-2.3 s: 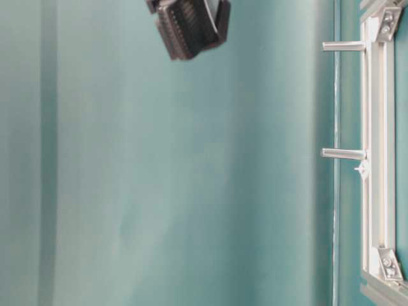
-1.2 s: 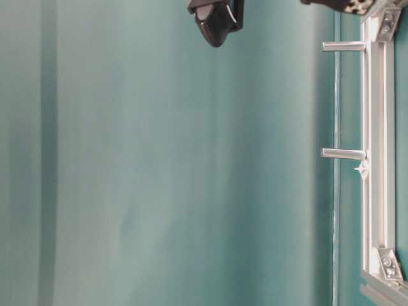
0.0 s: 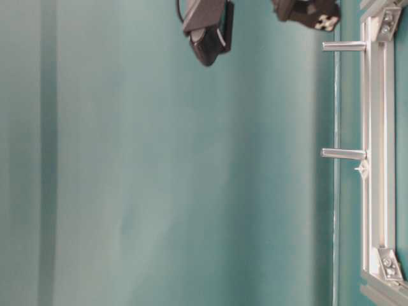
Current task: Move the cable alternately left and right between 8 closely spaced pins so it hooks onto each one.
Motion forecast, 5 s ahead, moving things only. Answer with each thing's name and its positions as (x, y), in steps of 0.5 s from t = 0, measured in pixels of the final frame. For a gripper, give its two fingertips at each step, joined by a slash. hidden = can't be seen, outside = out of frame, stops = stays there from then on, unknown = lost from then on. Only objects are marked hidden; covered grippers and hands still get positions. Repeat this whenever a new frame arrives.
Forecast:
robot's right gripper: outside (383, 23)/(381, 11) (396, 107)/(393, 93) outside outside outside outside outside outside outside outside

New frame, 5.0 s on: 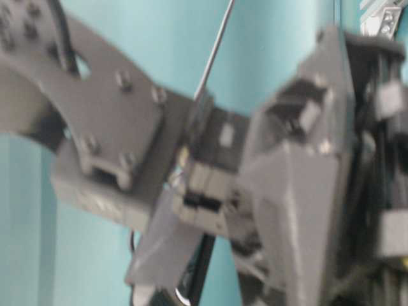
robot's right gripper: outside outside outside outside outside outside (407, 228)/(405, 209) (385, 252)/(385, 234) outside/(379, 300) outside/(392, 301) outside

